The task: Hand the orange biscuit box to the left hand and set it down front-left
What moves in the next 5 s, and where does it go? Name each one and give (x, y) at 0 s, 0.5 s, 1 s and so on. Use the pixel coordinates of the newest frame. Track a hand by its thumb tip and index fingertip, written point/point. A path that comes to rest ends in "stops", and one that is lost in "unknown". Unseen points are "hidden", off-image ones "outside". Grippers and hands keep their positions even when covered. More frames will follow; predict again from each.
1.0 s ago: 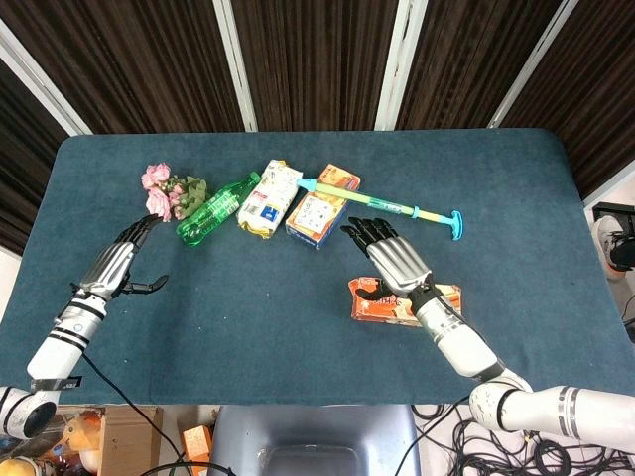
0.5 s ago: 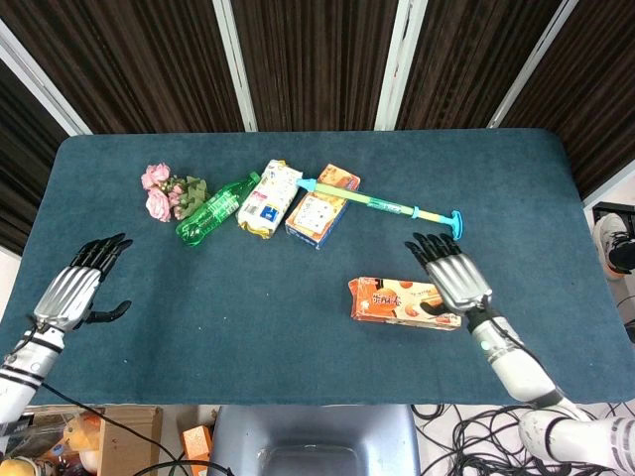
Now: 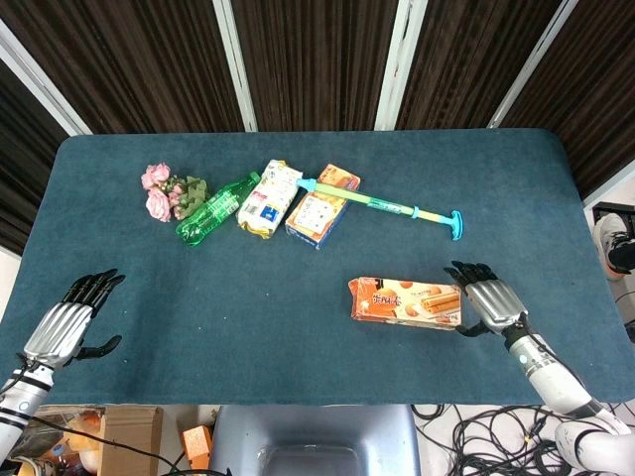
orange biscuit box: (406, 302) (406, 302) (387, 295) (316, 293) (256, 284) (224, 282) (216, 283) (205, 280) (180, 294) (160, 313) (158, 314)
left robot hand: (120, 337)/(125, 277) (115, 338)/(119, 279) (126, 341)/(131, 279) (159, 330)/(166, 262) (187, 325)/(194, 256) (199, 323)/(207, 255) (192, 317)/(199, 258) (180, 312)/(184, 256) (154, 325)/(158, 273) (137, 343)/(142, 289) (106, 355)/(101, 291)
right robot hand: (456, 327)/(443, 269) (439, 329)/(428, 274) (423, 320)/(409, 273) (364, 310)/(338, 259) (305, 301)/(279, 249) (270, 301)/(245, 248) (263, 303)/(239, 249) (284, 294)/(256, 227) (374, 294)/(351, 223) (467, 332)/(449, 264) (497, 347)/(493, 279)

